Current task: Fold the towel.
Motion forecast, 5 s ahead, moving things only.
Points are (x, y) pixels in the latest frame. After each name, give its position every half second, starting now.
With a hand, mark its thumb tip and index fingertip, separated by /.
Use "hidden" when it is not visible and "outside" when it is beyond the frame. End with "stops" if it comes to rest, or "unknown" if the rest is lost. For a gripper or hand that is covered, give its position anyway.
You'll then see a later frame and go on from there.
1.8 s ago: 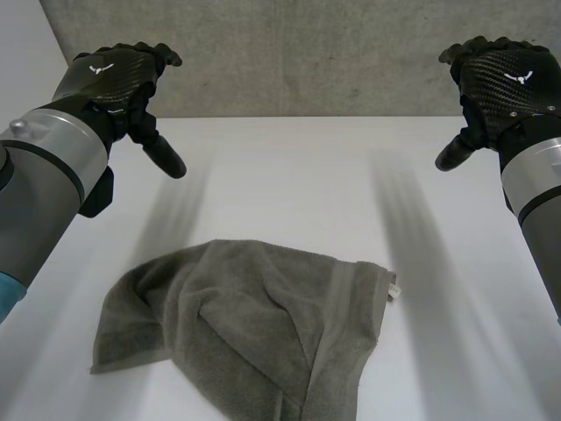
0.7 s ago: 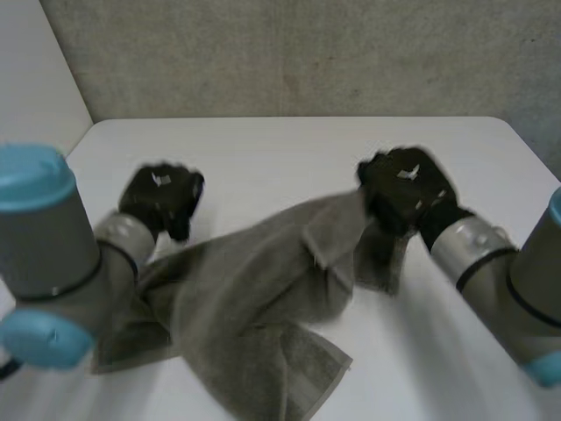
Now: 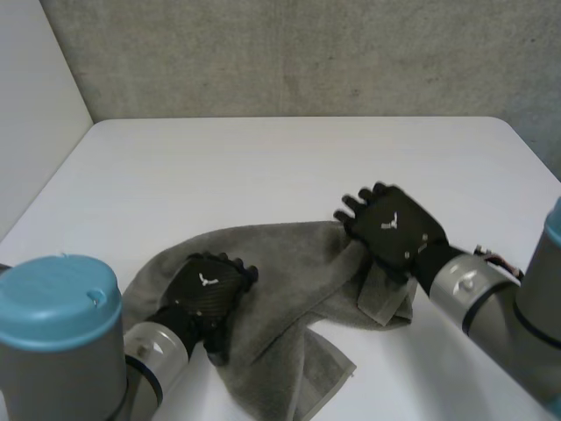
gray towel: (265, 296) (275, 291) (279, 251) (265, 247) (257, 258) (258, 254) (260, 253) (256, 239) (250, 222) (251, 213) (259, 216)
left black robot hand: (218, 361)/(253, 275) (229, 344)/(254, 282) (196, 248)/(216, 210) (182, 229)/(201, 203) (170, 271)/(192, 221) (154, 312)/(176, 239) (153, 290)/(168, 249) (151, 268)/(164, 240) (149, 252)/(161, 230) (147, 253)/(160, 230) (140, 270)/(158, 236)
right black robot hand: (395, 281)/(338, 216) (382, 293)/(351, 258) (444, 207)/(433, 185) (433, 203)/(420, 179) (401, 240)/(384, 214) (405, 245)/(388, 218) (403, 249)/(385, 222) (405, 251)/(381, 220) (407, 252)/(377, 217) (426, 249)/(400, 216) (446, 261)/(424, 226)

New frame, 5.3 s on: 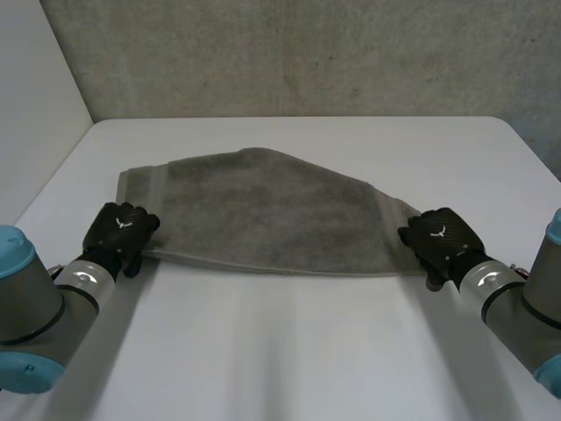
gray towel: (262, 219) (262, 219) (262, 218) (265, 214) (273, 199) (284, 225) (278, 192) (262, 129) (269, 197) (298, 232) (296, 226)
left black robot hand: (131, 273)/(153, 230) (131, 269)/(148, 236) (130, 266)/(142, 242) (128, 262)/(140, 237) (118, 242)/(131, 214) (121, 210)/(137, 186) (123, 179)/(137, 157) (123, 159)/(134, 134) (113, 246)/(130, 213) (122, 210)/(145, 182) (168, 207)/(188, 169)
right black robot hand: (433, 287)/(404, 239) (430, 285)/(402, 239) (426, 282)/(401, 240) (430, 261)/(410, 227) (455, 209)/(439, 175) (447, 174)/(424, 152) (434, 151)/(409, 131) (420, 146)/(398, 121) (437, 240)/(407, 204) (479, 197)/(450, 172) (437, 200)/(414, 164)

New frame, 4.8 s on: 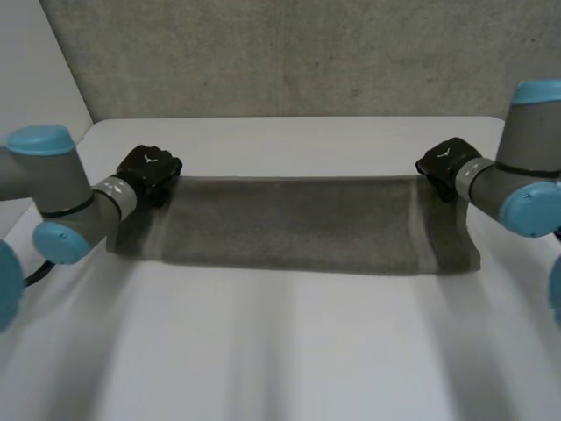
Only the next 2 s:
left black robot hand: (159, 203)/(174, 180) (181, 214)/(209, 153) (162, 238)/(179, 153) (167, 244)/(179, 157) (169, 248)/(179, 160)
right black robot hand: (444, 197)/(424, 175) (426, 203)/(399, 147) (460, 273)/(429, 204) (463, 275)/(435, 224) (465, 276)/(439, 236)

